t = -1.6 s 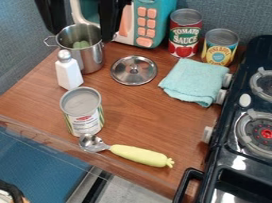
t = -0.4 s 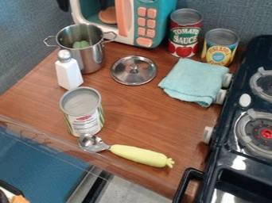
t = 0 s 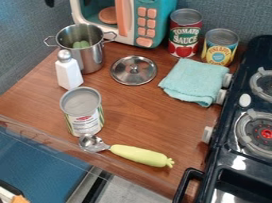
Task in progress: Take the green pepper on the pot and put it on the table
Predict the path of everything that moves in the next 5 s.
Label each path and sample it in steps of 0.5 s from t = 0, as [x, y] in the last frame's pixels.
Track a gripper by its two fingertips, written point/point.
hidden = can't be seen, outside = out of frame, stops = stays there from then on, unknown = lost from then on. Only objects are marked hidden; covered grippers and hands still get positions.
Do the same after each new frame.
black robot gripper: [51, 7]/[87, 6] [63, 12]/[96, 12] [75, 17]/[106, 18] [76, 19]/[106, 19] [73, 25]/[102, 26] [72, 33]/[101, 33] [71, 36]/[100, 37] [68, 44]/[96, 44] [66, 47]/[94, 45] [66, 47]/[92, 45] [70, 47]/[88, 45]

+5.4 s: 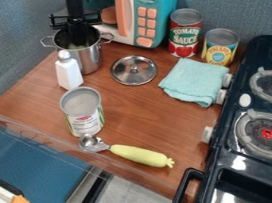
black robot gripper: [75, 47]/[83, 45] [73, 49]/[90, 47] [68, 49]/[96, 47] [68, 49]/[96, 47] [69, 49]/[95, 47] [73, 46]/[94, 44] [76, 40]/[93, 38] [77, 38]/[93, 36] [69, 46]/[95, 44] [67, 49]/[95, 47] [69, 50]/[94, 47]

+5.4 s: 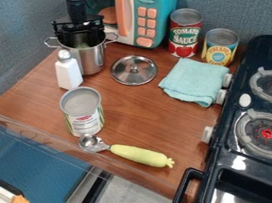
green pepper: [82, 53] [89, 39] [95, 14] [119, 34] [129, 64] [129, 80] [134, 91] [142, 102] stops
black robot gripper: [71, 50]/[93, 48] [74, 38]/[98, 34] [80, 10]/[106, 8] [103, 27]/[132, 25] [115, 57]/[144, 58] [117, 72]/[144, 75] [122, 83]/[149, 86] [129, 94]/[157, 97] [127, 96]/[160, 101] [134, 51]/[171, 53] [107, 22]/[146, 25]

